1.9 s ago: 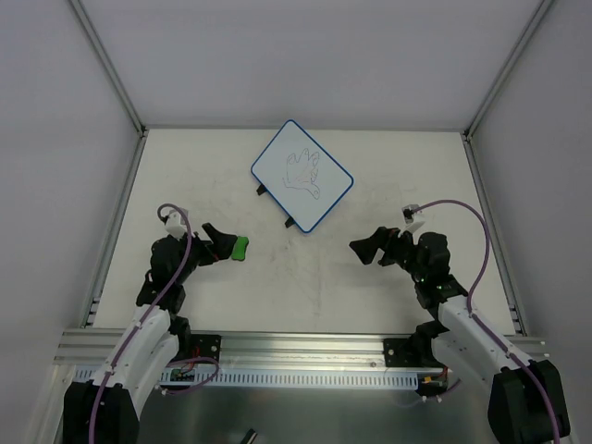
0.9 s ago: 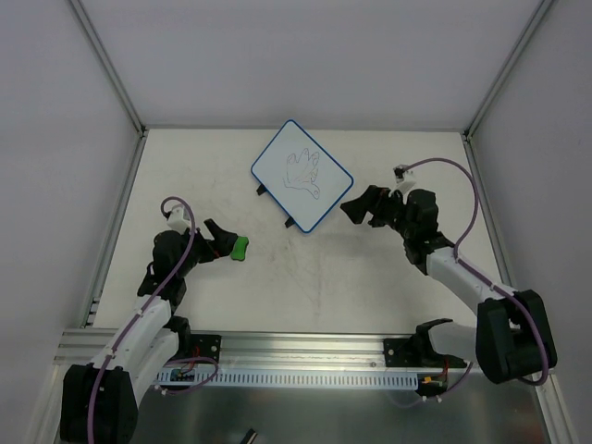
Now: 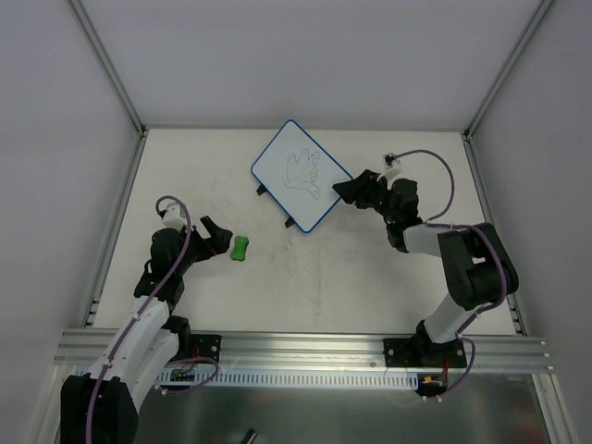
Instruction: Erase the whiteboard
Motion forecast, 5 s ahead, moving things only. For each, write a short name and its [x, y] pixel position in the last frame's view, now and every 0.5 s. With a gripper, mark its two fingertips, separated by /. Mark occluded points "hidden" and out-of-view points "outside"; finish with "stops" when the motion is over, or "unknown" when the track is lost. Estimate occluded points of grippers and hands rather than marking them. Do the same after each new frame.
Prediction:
green eraser: [240, 248] [240, 248] [240, 248] [240, 248] [240, 248] [240, 248] [240, 248] [242, 234] [264, 171] [275, 156] [281, 156]
left gripper: [204, 217]/[231, 233] [228, 214]/[247, 239] [233, 207]/[243, 238] [244, 212]/[246, 244] [255, 215]/[250, 248] [252, 224]/[245, 248] [251, 240]/[233, 244] [251, 230]/[233, 230] [269, 167]/[254, 171] [279, 151]/[267, 158] [283, 152]/[274, 161]
right gripper: [333, 186]/[352, 202] [334, 184]/[348, 195] [336, 183]/[343, 189] [337, 182]/[341, 186] stops

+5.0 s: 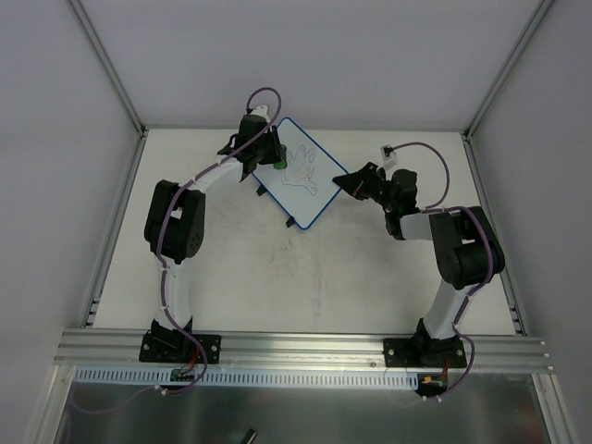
green eraser: [280, 156] [290, 152] [307, 151] [317, 152] [300, 150] [283, 151] [279, 155] [301, 162] [324, 170] [307, 170] [291, 169]
left gripper: [282, 153]/[273, 161] [291, 146]/[284, 156] [308, 145]/[301, 158] [318, 145]/[311, 160] [301, 144]/[295, 157] [282, 144]/[277, 156] [279, 149]/[273, 160] [302, 156]/[296, 169] [326, 163]/[320, 178] [308, 164]/[301, 176] [291, 163]/[284, 174]

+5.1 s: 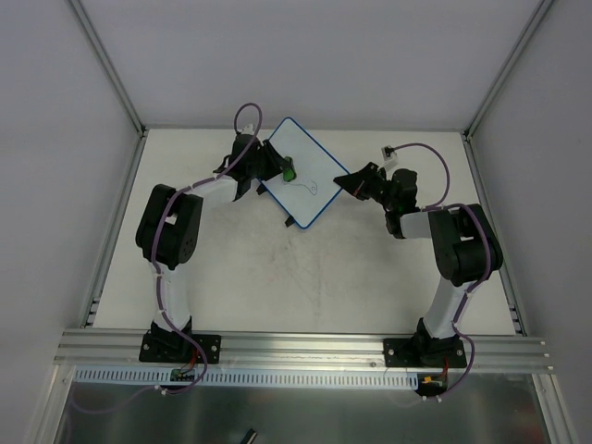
green eraser: [288, 168] [278, 172] [283, 176] [304, 176] [326, 189] [314, 185] [293, 180] [274, 188] [278, 188] [291, 181] [323, 166]
left gripper: [287, 163]/[280, 173] [278, 167]/[270, 177] [283, 171]/[274, 182] [305, 172]/[297, 184] [330, 183]/[323, 197] [316, 180]/[308, 191] [294, 175]/[284, 186] [279, 182]/[267, 192] [286, 184]/[271, 192] [299, 179]/[284, 184] [325, 159]/[315, 171]

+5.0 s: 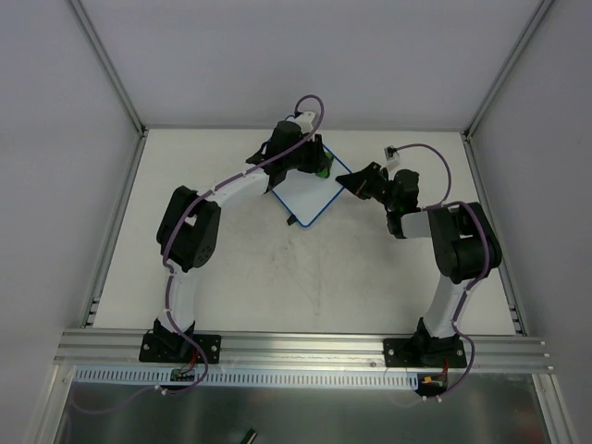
green eraser: [325, 166] [299, 167] [247, 221] [240, 241] stops
left gripper: [327, 159]/[317, 171] [302, 164]/[290, 176] [251, 217]/[241, 227] [247, 238]/[231, 240] [251, 237]/[222, 241] [242, 211]/[244, 242] [242, 213]/[248, 246] [240, 219]/[248, 251] [236, 221]/[247, 255] stops
right gripper: [336, 178]/[340, 182] [334, 178]/[339, 182] [334, 178]/[339, 182] [334, 178]/[339, 182] [334, 178]/[339, 182] [329, 180]/[341, 189] [327, 181]/[347, 196] [344, 191]/[373, 214] [364, 216]/[390, 241] [371, 242]/[394, 266] [370, 243]/[393, 267]

